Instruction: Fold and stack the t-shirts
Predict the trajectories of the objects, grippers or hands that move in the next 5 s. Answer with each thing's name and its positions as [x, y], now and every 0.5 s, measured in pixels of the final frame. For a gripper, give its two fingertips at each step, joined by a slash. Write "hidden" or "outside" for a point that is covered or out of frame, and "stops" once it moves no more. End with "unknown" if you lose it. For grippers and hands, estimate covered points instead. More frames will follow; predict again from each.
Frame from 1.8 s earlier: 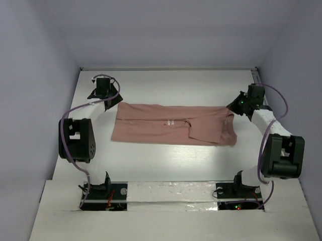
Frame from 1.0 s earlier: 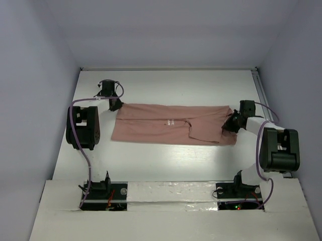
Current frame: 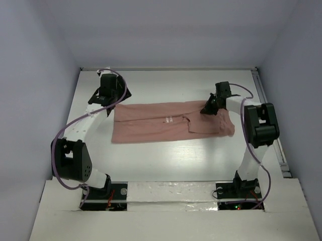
pink t-shirt: [172, 122] [162, 104] [162, 104] [164, 106] [171, 113] [170, 116] [164, 114] [163, 113] [163, 113] [167, 115] [167, 115]
robot's left gripper: [119, 97]/[128, 92] [118, 89]/[128, 85] [119, 84]/[120, 83] [122, 87]/[124, 86] [152, 91]/[159, 89] [175, 84]/[177, 83] [154, 83]/[156, 81] [129, 126]/[138, 120] [131, 152]/[139, 148] [139, 162]/[146, 159] [138, 159]/[144, 156]
robot's right gripper: [202, 112]/[202, 112] [174, 75]/[182, 83] [157, 134]/[163, 137] [151, 131]/[151, 131] [188, 149]/[195, 153] [193, 146]/[201, 149] [190, 151]/[201, 154] [182, 153]/[189, 156] [179, 157]/[180, 157] [189, 158]/[194, 161] [186, 158]/[188, 160]

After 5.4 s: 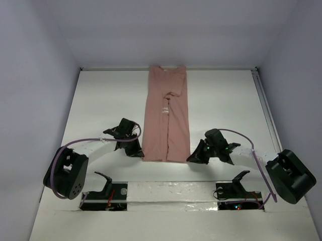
pink t-shirt: [167, 115] [168, 109] [168, 101] [168, 98] [168, 98] [168, 98] [166, 100] [166, 100] [166, 100] [166, 100] [166, 118]
robot's left gripper: [143, 156]/[144, 155] [146, 141]/[147, 140] [146, 108]/[147, 107] [146, 98]/[148, 97] [149, 101]/[151, 100] [152, 122]/[154, 122] [146, 123]/[150, 122] [134, 129]/[140, 126] [142, 125]/[146, 123] [144, 126]/[145, 125] [146, 150]/[147, 149]
robot's right gripper: [188, 160]/[188, 160] [192, 142]/[192, 142] [194, 109]/[194, 109] [192, 100]/[192, 100] [182, 97]/[182, 97] [170, 105]/[170, 105] [179, 84]/[179, 84] [184, 132]/[192, 136] [184, 127]/[187, 130] [186, 128]/[186, 128] [194, 143]/[194, 143]

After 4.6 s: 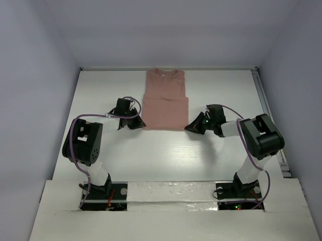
pink t-shirt: [166, 100] [166, 122] [164, 110] [164, 102] [165, 99] [164, 101] [158, 106] stops
robot's left gripper: [144, 126]/[145, 125] [146, 150]/[147, 149] [142, 99]/[143, 98] [141, 89]/[145, 86] [146, 84]/[148, 83] [145, 109]/[147, 109] [142, 102]/[146, 100] [142, 91]/[145, 89] [136, 94]/[138, 92] [116, 73]/[128, 66] [108, 83]/[123, 76]
robot's right gripper: [186, 128]/[186, 128] [196, 143]/[196, 143] [189, 98]/[189, 98] [185, 86]/[186, 87] [183, 90]/[183, 90] [184, 115]/[184, 115] [186, 105]/[186, 105] [171, 86]/[171, 86] [175, 91]/[175, 91] [183, 81]/[190, 87] [218, 102]/[230, 110]

